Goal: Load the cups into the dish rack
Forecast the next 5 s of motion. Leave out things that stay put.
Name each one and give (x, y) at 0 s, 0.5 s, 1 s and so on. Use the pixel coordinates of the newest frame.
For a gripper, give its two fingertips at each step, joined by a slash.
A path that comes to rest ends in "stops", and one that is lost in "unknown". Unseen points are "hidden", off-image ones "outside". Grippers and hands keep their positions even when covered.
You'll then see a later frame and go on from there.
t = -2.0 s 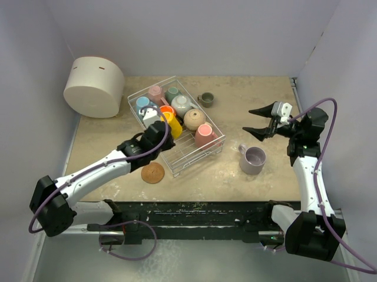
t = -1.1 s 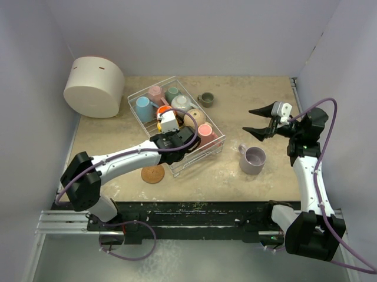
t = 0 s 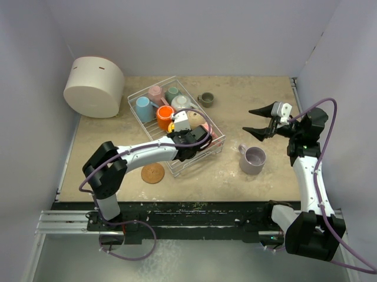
robot's left gripper: (182, 143)/(186, 142) (183, 143)/(192, 141) (185, 137)/(188, 137) (182, 145)/(182, 145) (191, 140)/(191, 140) (192, 137)/(194, 137) (171, 110)/(189, 114) (153, 104)/(170, 111) (148, 104)/(165, 111) stops
robot's right gripper: (243, 127)/(248, 111) (243, 127)/(248, 111) (243, 127)/(248, 111) (243, 127)/(248, 111) (243, 127)/(248, 111) (243, 127)/(248, 111) (244, 124)/(250, 109) (253, 118)/(261, 105) (250, 145)/(258, 133) (254, 155)/(262, 144) (257, 155)/(262, 149)

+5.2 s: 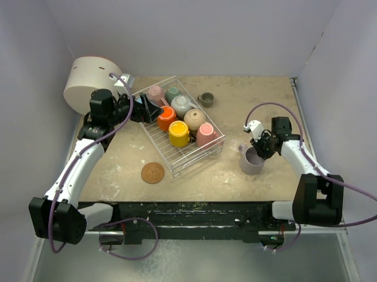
large lavender mug: (252, 160) (251, 162) (251, 163) (252, 161) (254, 149) (250, 131) (236, 135) (233, 133) (232, 133) (232, 135) (229, 137)
robot's left gripper: (148, 106)/(163, 110) (148, 106)/(163, 110) (148, 107)/(163, 110) (150, 106)/(164, 110) (155, 105)/(166, 114) (170, 116)/(176, 127) (196, 120)/(201, 133) (221, 116)/(227, 129) (228, 113)/(232, 120) (233, 113)/(235, 117) (233, 116)/(234, 118)
robot's right gripper: (258, 154)/(261, 152) (258, 154)/(259, 152) (257, 156)/(258, 155) (257, 155)/(258, 153) (262, 146)/(263, 144) (254, 118)/(255, 117) (236, 124)/(236, 122) (231, 123)/(231, 122) (230, 123)/(229, 121) (229, 123)/(229, 122) (230, 129)/(228, 120)

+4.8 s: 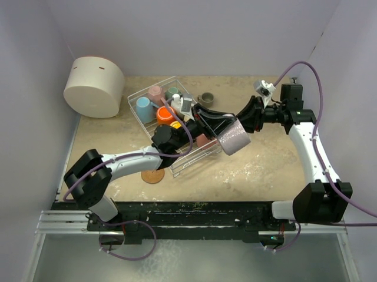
large lavender mug: (233, 136) (222, 138) (202, 142) (183, 146) (177, 143) (172, 144) (172, 145) (172, 146) (173, 147) (176, 147) (178, 148)
robot's left gripper: (234, 115)/(236, 117) (221, 116)/(222, 117) (197, 119)/(198, 120) (179, 124)/(181, 123) (171, 123)/(173, 121) (164, 128)/(167, 126) (163, 132)/(165, 130) (162, 139)/(164, 136) (164, 140)/(166, 138) (166, 144)/(169, 142) (165, 150)/(172, 142)
robot's right gripper: (229, 126)/(228, 122) (230, 131)/(228, 117) (234, 129)/(234, 116) (235, 130)/(236, 118) stops

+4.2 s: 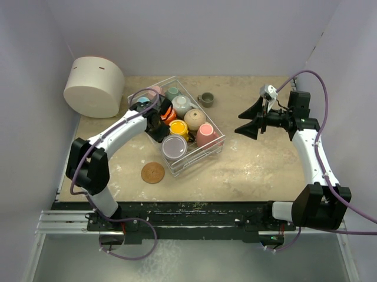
small olive-grey cup: (206, 99) (206, 99) (206, 99) (206, 99) (206, 99) (206, 99) (206, 99) (207, 99) (209, 100) (212, 100) (222, 93)
robot's left gripper: (164, 141)/(167, 139) (167, 145)/(170, 142) (164, 150)/(174, 139) (160, 145)/(172, 132) (148, 136)/(165, 126) (144, 121)/(163, 128) (132, 127)/(151, 135) stops
robot's right gripper: (235, 130)/(238, 116) (235, 130)/(238, 116) (235, 130)/(238, 116) (235, 130)/(239, 116) (236, 131)/(240, 117) (235, 120)/(242, 108) (213, 94)/(223, 87) (210, 95)/(219, 92) (212, 99)/(218, 97) (215, 97)/(215, 97) (229, 85)/(230, 85)

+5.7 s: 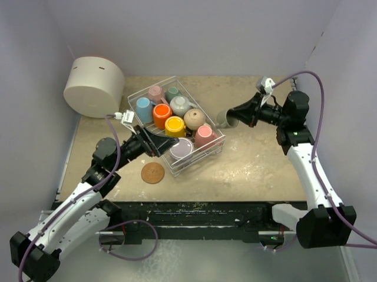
small olive-grey cup: (227, 119) (228, 133) (227, 136) (227, 137) (227, 138) (227, 137) (227, 136) (226, 135) (225, 132) (215, 126) (199, 123)
robot's left gripper: (170, 137)/(178, 139) (208, 158)/(212, 161) (218, 153)/(221, 150) (225, 149)/(225, 143) (227, 148)/(226, 142) (229, 147)/(229, 142) (229, 146)/(229, 143) (229, 144)/(229, 142) (227, 140)/(227, 139) (217, 135)/(217, 134) (202, 131)/(202, 131)
robot's right gripper: (230, 111)/(230, 110) (227, 123)/(227, 122) (226, 126)/(226, 125) (226, 128)/(226, 127) (226, 128)/(226, 127) (226, 127)/(226, 127) (227, 127)/(227, 126) (227, 128)/(227, 125) (226, 132)/(227, 123) (227, 135)/(229, 115) (228, 137)/(231, 117)

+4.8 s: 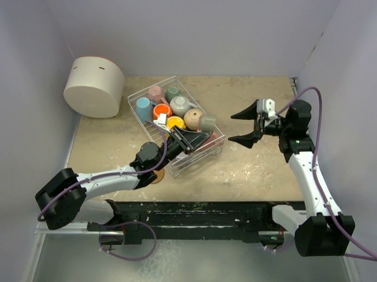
small olive-grey cup: (207, 123) (182, 121) (162, 126) (157, 123) hidden hidden hidden hidden hidden (158, 133) (158, 133)
robot's left gripper: (209, 134)/(209, 133) (186, 130)/(187, 129) (166, 135)/(167, 134) (161, 131)/(163, 130) (158, 133)/(161, 132) (157, 135)/(159, 134) (158, 136)/(160, 136) (158, 136)/(162, 135) (156, 132)/(162, 131) (150, 124)/(168, 120) (145, 100)/(165, 101)
robot's right gripper: (228, 137)/(230, 117) (228, 137)/(231, 117) (228, 136)/(231, 116) (229, 135)/(232, 115) (229, 135)/(232, 115) (229, 135)/(232, 115) (229, 135)/(232, 115) (229, 135)/(232, 115) (229, 135)/(232, 115) (229, 134)/(234, 113) (244, 100)/(260, 77)

